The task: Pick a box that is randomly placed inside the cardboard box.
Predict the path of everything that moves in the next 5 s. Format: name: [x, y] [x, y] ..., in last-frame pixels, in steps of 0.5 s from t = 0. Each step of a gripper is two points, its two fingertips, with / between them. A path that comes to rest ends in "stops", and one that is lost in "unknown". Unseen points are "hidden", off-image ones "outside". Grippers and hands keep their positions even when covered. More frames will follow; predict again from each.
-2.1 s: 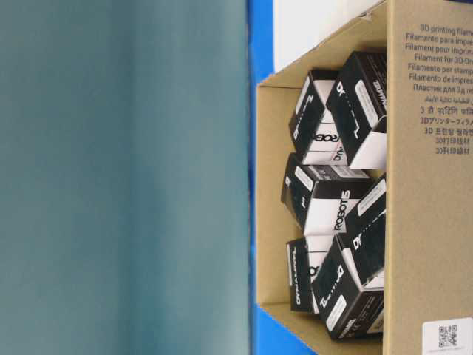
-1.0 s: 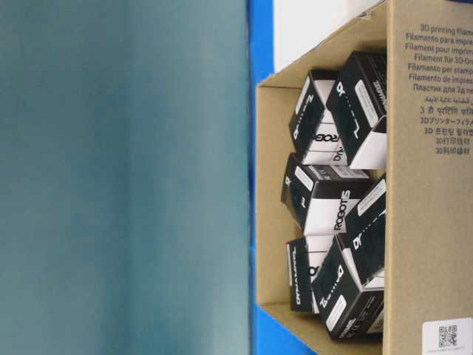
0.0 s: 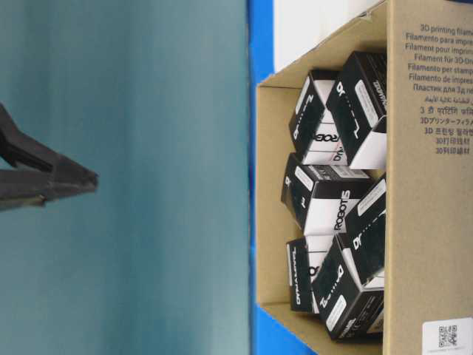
black and white small box: [325, 196] [325, 196] [325, 196] [325, 196] [325, 196] [309, 194] [217, 168] [97, 83] [146, 19] [265, 15] [308, 24]
black robot gripper: [97, 177]/[95, 186] [170, 170]/[158, 198] [243, 163]/[222, 210] [316, 155]/[286, 223] [331, 166]/[295, 225] [325, 174]/[285, 226] [219, 155]/[183, 199] [93, 78]/[65, 112] [145, 14]/[122, 41] [269, 13]/[247, 33] [317, 24]/[296, 35]

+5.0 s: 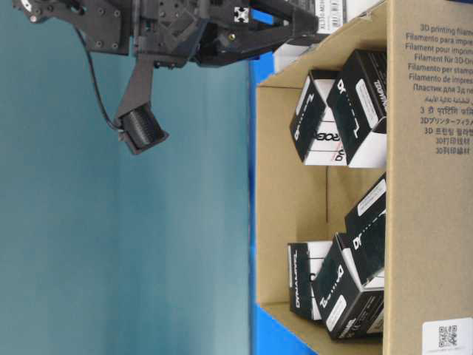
black robot gripper: [318, 24]/[296, 35] [313, 29]/[298, 36] [269, 43]/[262, 46] [149, 80]/[143, 87] [83, 85]/[76, 95] outside outside outside outside outside outside

